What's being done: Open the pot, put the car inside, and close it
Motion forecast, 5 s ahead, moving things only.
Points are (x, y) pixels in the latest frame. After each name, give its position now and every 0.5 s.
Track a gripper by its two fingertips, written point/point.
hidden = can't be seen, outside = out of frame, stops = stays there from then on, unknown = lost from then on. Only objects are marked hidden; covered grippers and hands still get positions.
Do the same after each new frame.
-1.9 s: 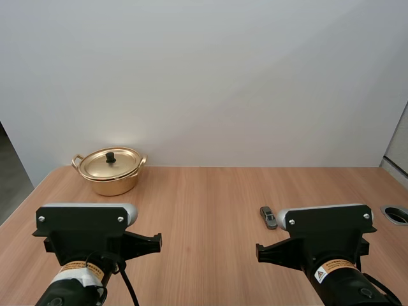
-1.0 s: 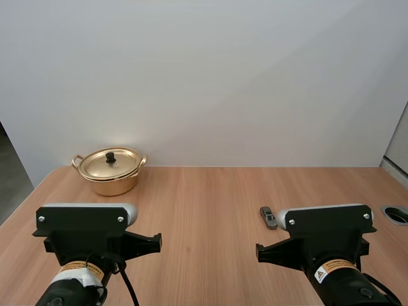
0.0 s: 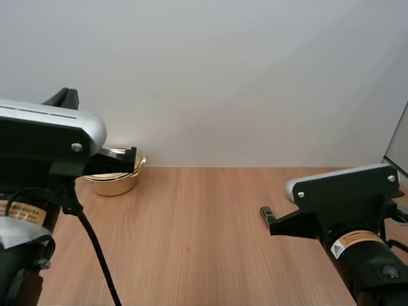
gold lid with black knob: (110, 163) (110, 163) (110, 163) (110, 163) (110, 163) (110, 163) (110, 163) (110, 159) (114, 99) (95, 36) (79, 0)
robot's left gripper: (66, 102)/(66, 102) (75, 120)/(75, 120) (65, 64)/(66, 65) (71, 99)/(101, 109) (92, 136)/(117, 143) (97, 146)/(119, 152) (102, 155)/(121, 160) (108, 154)/(117, 156) (112, 90)/(123, 91) outside outside
robot's right gripper: (311, 186)/(311, 186) (336, 164)/(336, 164) (310, 193)/(310, 193) (310, 193)/(310, 193) (313, 195)/(313, 195) (319, 195)/(319, 195) (323, 196)/(323, 196) (324, 196)/(324, 196) (314, 186)/(314, 186) (287, 174)/(295, 171) (263, 172)/(295, 167)

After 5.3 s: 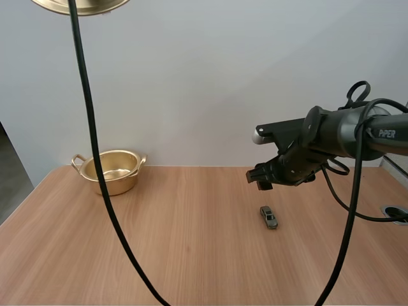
gold lid with black knob: (79, 0) (80, 0) (80, 0) (80, 0) (84, 0) hidden hidden hidden hidden (33, 0) (56, 41)
gray toy car: (268, 217) (268, 217) (268, 217) (270, 218) (265, 193) (192, 161) (118, 139) (116, 165) (117, 178) stops
robot's left gripper: outside outside outside outside outside outside outside outside outside outside (36, 0)/(57, 8)
robot's right gripper: (260, 186)/(289, 181) (259, 199)/(286, 193) (260, 204)/(282, 198) (260, 219)/(279, 213) (262, 200)/(273, 196) (184, 134)/(194, 129) (107, 138)/(117, 132) (109, 164)/(118, 158) (112, 170)/(121, 163) (116, 149)/(116, 148) (176, 93)/(176, 93)

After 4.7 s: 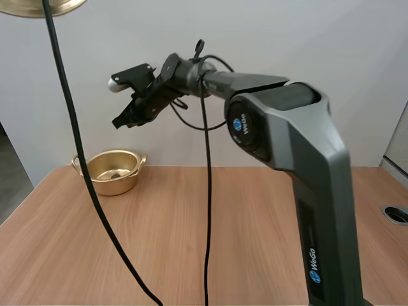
gold lid with black knob: (33, 0) (72, 68) (93, 119) (106, 143) (107, 153) (113, 161) (117, 163) stops
gold two-handled pot: (110, 173) (110, 173) (110, 173) (110, 173) (111, 173) (114, 173) (117, 173) stops
robot's left gripper: outside (50, 24)/(68, 30) (97, 118)/(108, 121) (104, 130)/(114, 133) (105, 147)/(114, 150) (114, 156)/(122, 158) (116, 156)/(134, 159) (107, 130)/(131, 133) (106, 68)/(138, 66) (111, 107)/(148, 106) (118, 159)/(158, 166)
robot's right gripper: (129, 123)/(129, 123) (198, 77)/(198, 77) outside outside outside outside outside outside (282, 16)/(282, 16) (300, 43)/(300, 43) (319, 119)/(319, 119)

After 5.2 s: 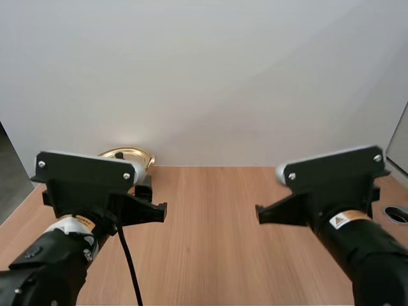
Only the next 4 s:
robot's left gripper: (106, 178)/(147, 183) (95, 208)/(136, 210) (97, 218)/(137, 217) (97, 217)/(137, 216) (97, 216)/(137, 217) (117, 217)/(117, 217) stops
robot's right gripper: (292, 183)/(292, 183) (282, 226)/(282, 226) (288, 226)/(288, 226) (286, 226)/(286, 226) (286, 226)/(286, 226) (286, 226)/(286, 226) (287, 226)/(287, 226) (298, 226)/(298, 226) (299, 226)/(299, 226)

